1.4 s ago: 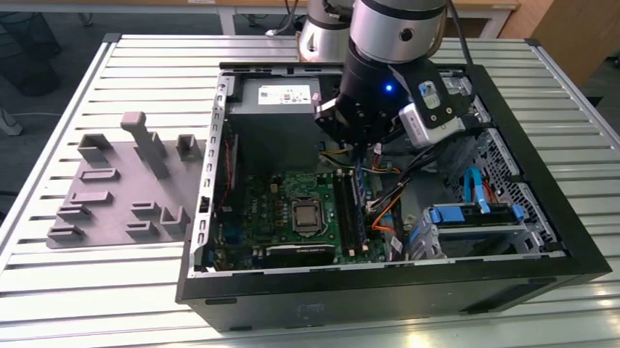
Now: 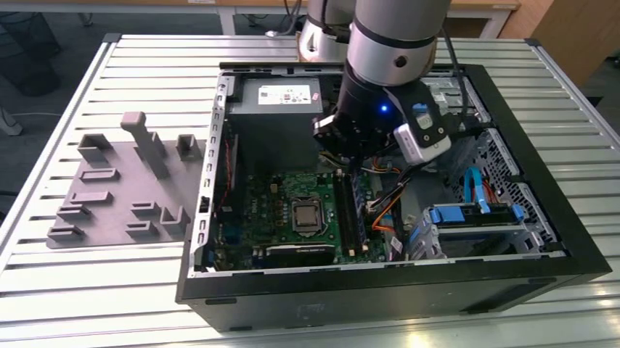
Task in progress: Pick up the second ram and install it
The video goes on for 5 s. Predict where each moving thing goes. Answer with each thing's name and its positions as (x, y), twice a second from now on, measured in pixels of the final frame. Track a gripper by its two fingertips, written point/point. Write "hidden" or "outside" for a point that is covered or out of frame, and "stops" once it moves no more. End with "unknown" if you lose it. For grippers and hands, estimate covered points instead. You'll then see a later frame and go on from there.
RAM stick: (357, 196) (356, 199) (355, 201) (354, 204) (353, 205) (353, 206) (353, 207) (352, 209) (352, 211) stops
gripper: (353, 173)/(350, 173) (351, 176)/(349, 176) (350, 179)/(348, 179) (349, 183)/(346, 183) (348, 185)/(346, 185) (348, 185)/(346, 185) (348, 187)/(346, 187) (348, 190)/(345, 190) (347, 193)/(345, 193) stops

